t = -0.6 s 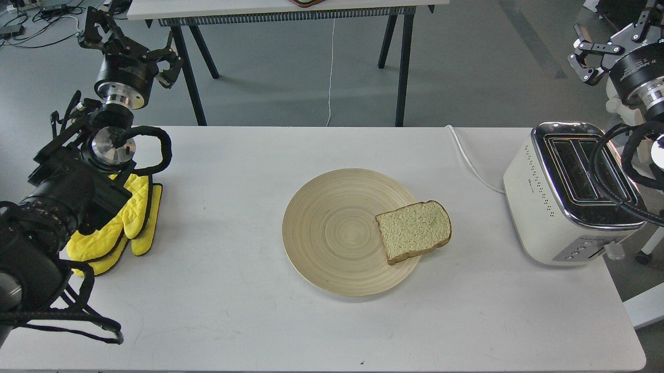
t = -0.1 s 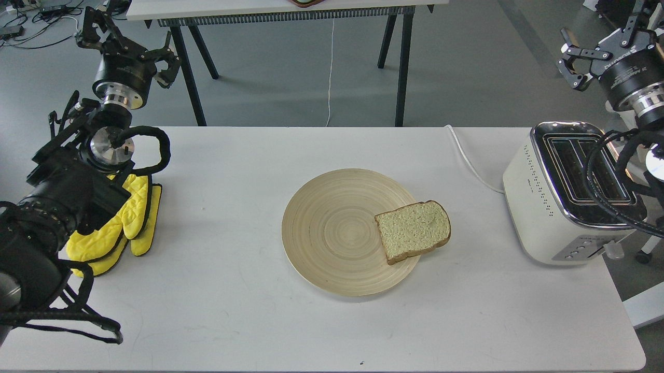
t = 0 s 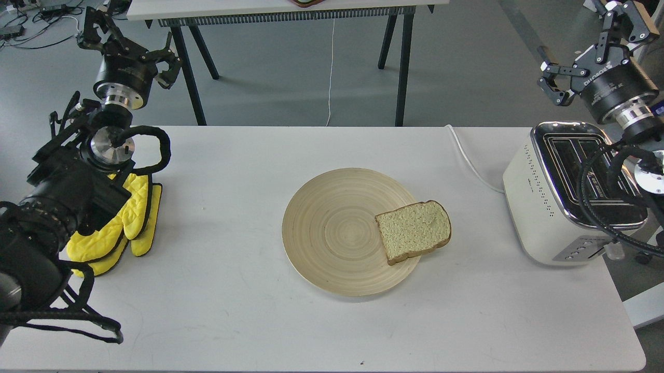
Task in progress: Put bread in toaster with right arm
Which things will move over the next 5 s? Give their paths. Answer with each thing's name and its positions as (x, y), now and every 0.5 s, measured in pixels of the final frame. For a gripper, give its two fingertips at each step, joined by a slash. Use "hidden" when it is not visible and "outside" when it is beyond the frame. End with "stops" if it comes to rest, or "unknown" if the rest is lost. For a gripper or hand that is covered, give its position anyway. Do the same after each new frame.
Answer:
slice of bread: (413, 231) (413, 231) (412, 231) (409, 229) (426, 205) (549, 130) (574, 137) (592, 146) (608, 153) (615, 154) (591, 165)
robot's right gripper: outside/(556, 35) (479, 107)/(487, 133) (449, 191)/(466, 202) (432, 211)/(437, 214) (443, 190)/(443, 191) (585, 106)/(585, 106) (639, 113)/(640, 113) (647, 129)/(647, 130) (659, 128)/(659, 128) outside (618, 142)/(652, 151)

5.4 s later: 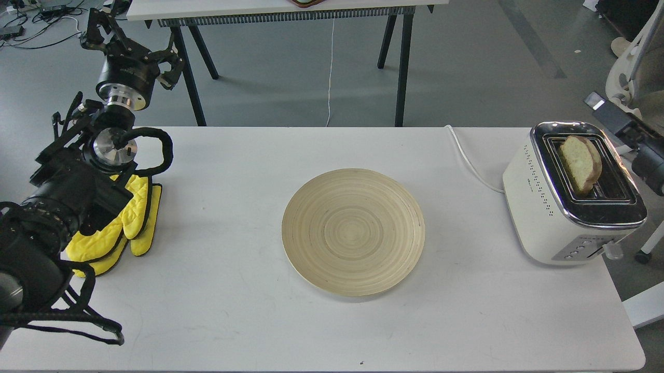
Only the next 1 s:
robot's right gripper: (601, 83)/(627, 104) outside/(592, 30) (632, 5)/(571, 41)

